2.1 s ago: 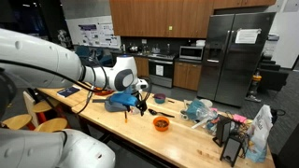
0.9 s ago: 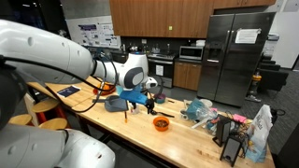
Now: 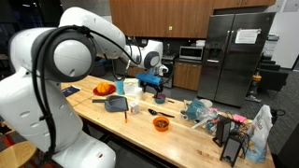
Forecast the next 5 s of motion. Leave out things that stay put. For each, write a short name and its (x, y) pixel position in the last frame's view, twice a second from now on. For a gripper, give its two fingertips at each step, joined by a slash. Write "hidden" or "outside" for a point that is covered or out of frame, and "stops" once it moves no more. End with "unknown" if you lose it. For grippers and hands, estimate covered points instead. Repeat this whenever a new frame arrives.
gripper: (157, 97)/(145, 93) (163, 93)/(152, 92) (163, 94)/(151, 92) (162, 94)/(151, 93) (166, 94)/(155, 93) (164, 95)/(153, 95) (160, 94)/(150, 94) (161, 93)/(151, 94) (157, 92)/(148, 93) (158, 93)/(149, 95) (158, 95)/(149, 96)

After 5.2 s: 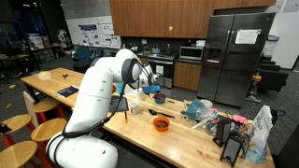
small dark spoon: (157, 98) (157, 98) (156, 98) (153, 96) (148, 92) (146, 90) (147, 94) (147, 98) (148, 101) (152, 105) (155, 111)
gripper: (158, 95)/(150, 97) (156, 98)/(153, 98) (155, 98)/(154, 98) (154, 97)/(153, 98) (149, 91)/(147, 92) (146, 89)/(145, 89) (148, 95)/(147, 94) (148, 100)/(146, 99) (149, 101)/(148, 100) (153, 106)/(152, 105) (155, 110)/(154, 109)

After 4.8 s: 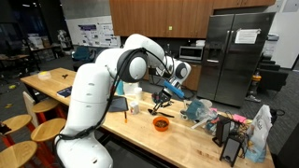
small dark spoon: (155, 110) (155, 111) (155, 112) (156, 113) (157, 114) (159, 116) (159, 117) (163, 118) (164, 119) stops
gripper: (155, 111)/(154, 110) (154, 110)/(153, 109) (155, 112)/(154, 111) (157, 115)/(155, 114) (158, 118)/(157, 117) (160, 115)/(158, 115) (161, 114)/(160, 113) (164, 117)/(163, 116) (166, 119)/(164, 118) stops

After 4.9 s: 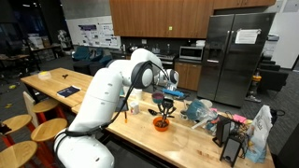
gripper: (165, 120)/(163, 120) (165, 121)/(163, 121) (163, 120)/(161, 120) (160, 118)/(159, 118) (160, 118)/(159, 117) (162, 116)/(160, 116) (165, 115)/(164, 115) (172, 117)/(170, 117) (172, 117)/(170, 117) (165, 117)/(164, 117) (161, 120)/(160, 119)

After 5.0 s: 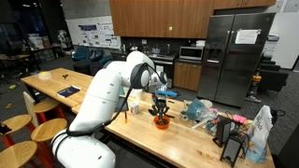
small dark spoon: (161, 119) (164, 119) (167, 119) (166, 116) (161, 112) stops
orange bowl with food: (162, 122) (162, 122) (162, 122) (163, 119) (162, 115) stops
gripper: (161, 120)/(160, 119) (168, 120)/(166, 120) (170, 118)/(168, 118) (169, 116)/(167, 116) (162, 112)/(160, 112) (157, 112)/(155, 112) (157, 114)/(156, 114) (164, 113)/(159, 112) (170, 108)/(160, 108) (168, 109)/(157, 110) (168, 112)/(157, 112)

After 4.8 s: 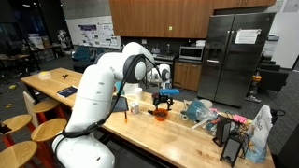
gripper: (168, 111)/(157, 111) (168, 114)/(157, 114) (169, 114)/(158, 115) (168, 113)/(158, 115) (161, 108)/(150, 107) (153, 97)/(143, 96) (154, 98)/(143, 97) (155, 103)/(145, 102) (160, 110)/(150, 110) (163, 110)/(153, 111) (165, 111)/(155, 112)

